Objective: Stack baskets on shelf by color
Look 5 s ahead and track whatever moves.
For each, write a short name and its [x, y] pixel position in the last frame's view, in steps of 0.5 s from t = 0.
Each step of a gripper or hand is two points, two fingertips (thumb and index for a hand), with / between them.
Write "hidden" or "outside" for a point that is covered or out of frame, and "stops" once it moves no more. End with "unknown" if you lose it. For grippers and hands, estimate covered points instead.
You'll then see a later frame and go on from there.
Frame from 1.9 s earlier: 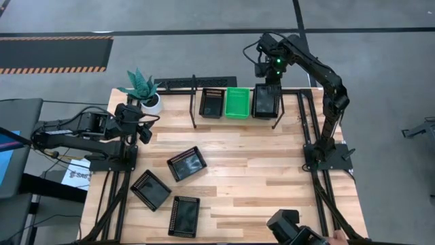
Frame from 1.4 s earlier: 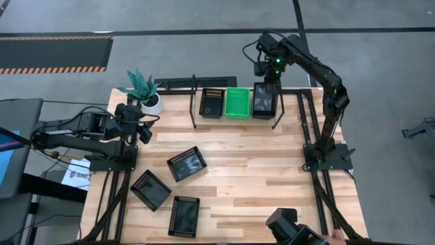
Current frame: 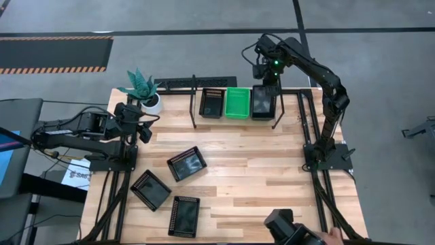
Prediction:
black plastic basket: [187, 164] [187, 164] [187, 164] [187, 164] [187, 164] [187, 164] [186, 163] [187, 162] [188, 161] [190, 159] [192, 157]
robot's right gripper: [264, 88]/[264, 86] [262, 86]/[263, 79] [249, 112]/[250, 108] [207, 153]/[206, 146] [206, 170]/[204, 161] [195, 155]/[198, 148] [200, 154]/[204, 148] [200, 156]/[204, 150] [195, 158]/[199, 152] [193, 162]/[198, 157] [191, 164]/[193, 157]

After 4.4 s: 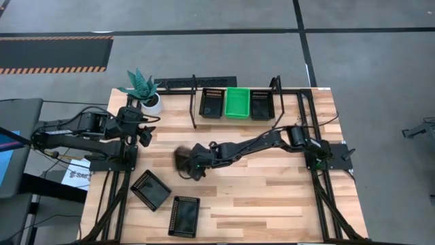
black plastic basket: [189, 159] [192, 157] [194, 155] [197, 153] [197, 153] [197, 153] [197, 153] [197, 153] [197, 153] [196, 153] [200, 137]
robot's right gripper: [194, 162]/[198, 157] [192, 165]/[196, 159] [191, 142]/[192, 135] [196, 140]/[197, 134] [197, 140]/[198, 133] [197, 140]/[198, 133] [197, 139]/[198, 132] [197, 140]/[198, 133] [199, 140]/[199, 135] [201, 138]/[201, 138] [205, 117]/[205, 116]

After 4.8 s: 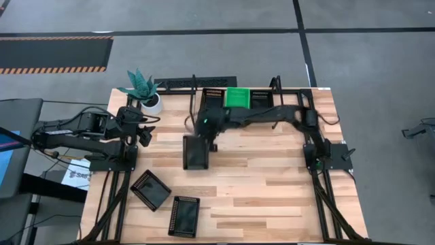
black plastic basket: [196, 152] [206, 113] [212, 92] [212, 97] [214, 99] [214, 100] stops
black plastic basket: [151, 191] [151, 191] [151, 191] [151, 191] [151, 191] [151, 191] [151, 191] [151, 191] [151, 191] [151, 191] [177, 175]
robot's left gripper: [148, 120]/[155, 127] [148, 120]/[155, 127] [148, 120]/[155, 127] [148, 120]/[155, 127] [148, 119]/[154, 126] [148, 119]/[154, 126] [148, 119]/[154, 126] [147, 133]/[153, 140] [153, 162]/[158, 170] [146, 184]/[147, 186] [181, 174]/[181, 174]
robot's right gripper: [200, 136]/[200, 136] [222, 78]/[222, 78] [218, 81]/[218, 81] [220, 84]/[220, 84] [220, 86]/[220, 85] [220, 86]/[220, 82] [215, 88]/[216, 83] [209, 143]/[208, 137] [227, 172]/[226, 166] [229, 176]/[227, 170] [228, 178]/[227, 172]

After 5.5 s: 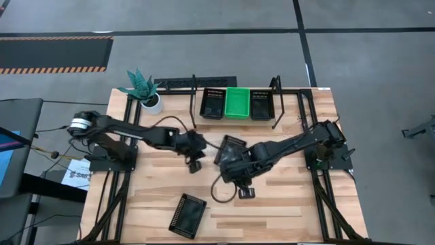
black plastic basket: [230, 152] [233, 152] [233, 152] [233, 152] [234, 152] [234, 152] [234, 152] [235, 150] [235, 149] [233, 148] [237, 143]
black plastic basket: [188, 216] [188, 216] [188, 214] [193, 188] [198, 174] [201, 167] stops
robot's left gripper: [205, 156]/[205, 156] [175, 195]/[175, 195] [183, 207]/[183, 207] [191, 192]/[191, 192] [203, 160]/[203, 160] [200, 150]/[201, 151] [185, 156]/[187, 166] [172, 152]/[176, 164] stops
robot's right gripper: [236, 180]/[236, 174] [237, 186]/[236, 179] [237, 188]/[236, 181] [237, 189]/[236, 182] [239, 184]/[239, 178] [240, 175]/[241, 169] [240, 148]/[243, 137] [239, 140]/[243, 131] [239, 140]/[240, 137] [238, 139]/[239, 139] [243, 129]/[243, 129]

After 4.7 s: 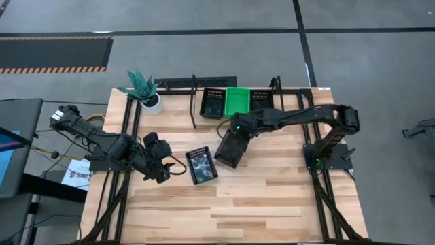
black plastic basket: [232, 148] [240, 147] [245, 168] [243, 168] [244, 164] [249, 138] [258, 98] [264, 100] [264, 101] [263, 103] [262, 105]
operator's hand: outside outside outside outside outside outside outside [301, 239]/[303, 230] [298, 235]/[300, 225] [294, 235]/[296, 224] [291, 236]/[293, 226]
robot's left gripper: [171, 151]/[174, 163] [171, 151]/[174, 163] [171, 151]/[175, 163] [170, 151]/[174, 163] [170, 151]/[174, 163] [171, 149]/[175, 161] [171, 149]/[175, 161] [171, 146]/[176, 158] [172, 141]/[177, 153] stops
robot's right gripper: [238, 135]/[238, 135] [247, 133]/[247, 133] [251, 153]/[251, 151] [247, 158]/[249, 152] [246, 155]/[246, 155] [250, 125]/[250, 125] [264, 81]/[264, 80] [264, 87]/[264, 86] [264, 86]/[264, 84] [261, 87]/[261, 82] [245, 93]/[247, 88]

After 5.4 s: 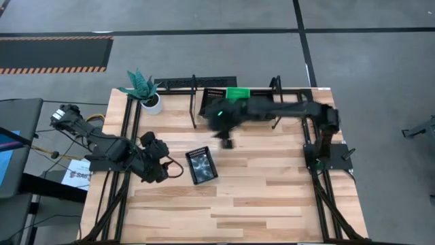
black plastic basket: [201, 165] [201, 165] [204, 168] [203, 164] [203, 160] [204, 151] [208, 126] [212, 101] [214, 99] [214, 100] [213, 103]
operator's hand: outside outside outside outside outside outside outside [242, 232]/[247, 224] [238, 229]/[243, 220] [236, 226]/[238, 217] [234, 224]/[236, 213]
robot's right gripper: [216, 135]/[215, 129] [193, 146]/[191, 137] [196, 150]/[194, 141] [197, 158]/[195, 149] [202, 152]/[202, 151] [200, 132]/[200, 132] [212, 82]/[212, 82] [213, 85]/[213, 85] [214, 86]/[214, 86] [213, 87]/[213, 85] [213, 87]/[213, 81]

